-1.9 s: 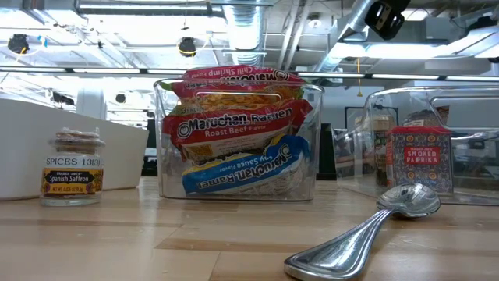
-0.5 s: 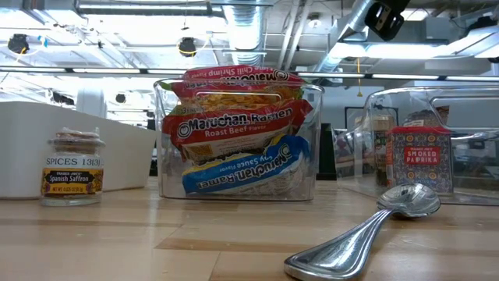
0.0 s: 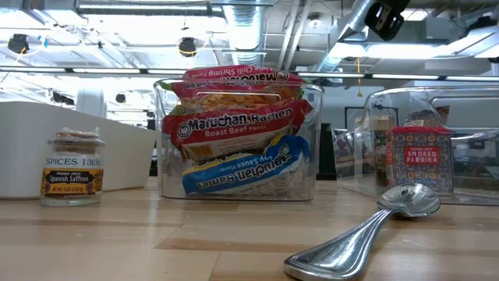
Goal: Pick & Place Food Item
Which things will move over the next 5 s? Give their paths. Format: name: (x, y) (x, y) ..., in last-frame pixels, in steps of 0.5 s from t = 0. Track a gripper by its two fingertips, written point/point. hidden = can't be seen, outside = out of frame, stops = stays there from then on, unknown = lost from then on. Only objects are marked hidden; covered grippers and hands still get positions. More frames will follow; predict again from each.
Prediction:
glass spice jar with white label: hidden hidden hidden hidden hidden hidden hidden (264, 1) (307, 2) (305, 4) (305, 7)
robot's left gripper: outside outside outside outside outside outside outside outside (302, 6)/outside (303, 15)/outside (304, 20)/outside
robot's right gripper: outside outside outside outside outside outside (326, 23)/(326, 23) outside outside outside/(311, 0) outside/(305, 8)

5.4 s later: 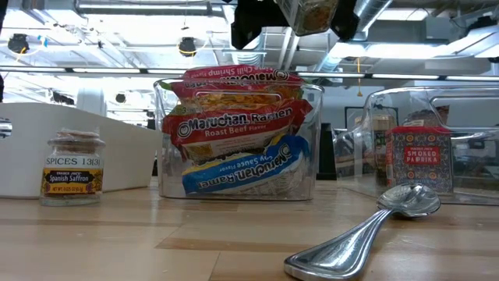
glass spice jar with white label: (305, 8) (304, 9) (304, 8) (303, 7) (307, 9) (327, 11) (366, 17) (398, 44) (411, 85) (408, 102) (401, 113)
robot's left gripper: (304, 20)/outside (303, 22)/outside (303, 21)/outside (303, 21)/outside (301, 26)/outside (294, 22)/outside (278, 5)/outside stops
robot's right gripper: outside/(297, 9) outside/(289, 12) outside/(293, 5) outside outside/(293, 1) outside/(305, 6) outside/(352, 16) (386, 21)/(387, 38) (389, 66)/(393, 77) (372, 91)/(382, 98) (371, 100)/(384, 107)

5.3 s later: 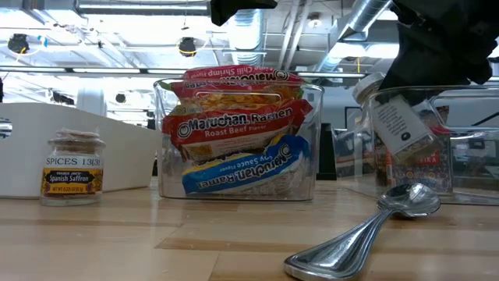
glass spice jar with white label: (397, 119) (399, 133) (401, 147) (406, 160) (412, 177) stops
robot's left gripper: (275, 4)/outside (275, 4)/outside (277, 2)/outside (277, 2)/outside (277, 2)/outside (280, 2)/outside (282, 5)/outside outside outside outside (229, 31)/(233, 25)
robot's right gripper: (372, 101)/(386, 108) (367, 108)/(382, 116) (372, 119)/(389, 127) (369, 121)/(391, 129) (370, 120)/(391, 128) (374, 93)/(393, 104) (380, 40)/(386, 50) (387, 27)/(388, 29) (386, 27)/(386, 27) stops

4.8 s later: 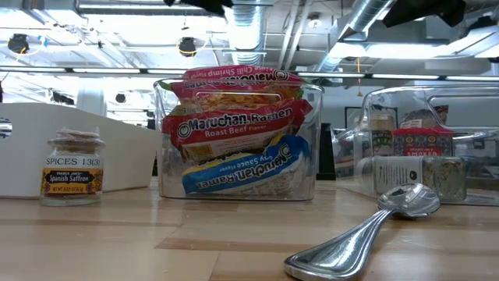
robot's left gripper: (224, 15)/(231, 9) (222, 51)/(224, 45) (219, 77)/(220, 73) (238, 103)/(239, 103) (247, 114)/(247, 114) (259, 105)/(259, 105) stops
robot's right gripper: (383, 25)/(383, 25) (382, 24)/(382, 24) (369, 39)/(369, 39) (377, 52)/(377, 52) (391, 67)/(391, 67) (392, 91)/(392, 91) (390, 129)/(390, 129) (389, 155)/(389, 155) (381, 160)/(388, 161) (379, 160)/(387, 161) (389, 173)/(399, 173)

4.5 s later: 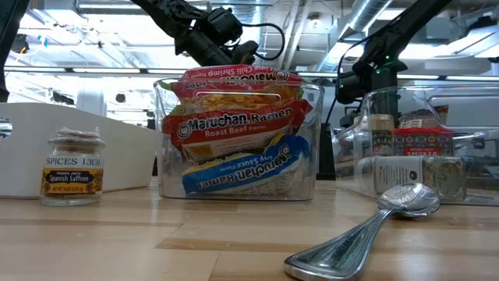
thin teal packet: hidden hidden hidden hidden hidden hidden hidden hidden (366, 94) (359, 78) (346, 51)
robot's left gripper: (260, 104)/(260, 104) (260, 104)/(260, 104) (260, 104)/(260, 104) (260, 104)/(260, 104) (262, 103)/(262, 102) (262, 103)/(262, 102) (262, 102)/(262, 102) (262, 102)/(262, 102) (267, 98)/(267, 98) (292, 62)/(292, 62) (305, 26)/(305, 26)
robot's right gripper: (379, 160)/(387, 161) (389, 173)/(399, 173) (385, 174)/(394, 175) (388, 183)/(398, 185) (390, 184)/(397, 185) (391, 184)/(394, 185) (390, 183)/(392, 183) (379, 154)/(380, 154) (369, 110)/(370, 111) (354, 73)/(354, 74) (336, 36)/(337, 37)

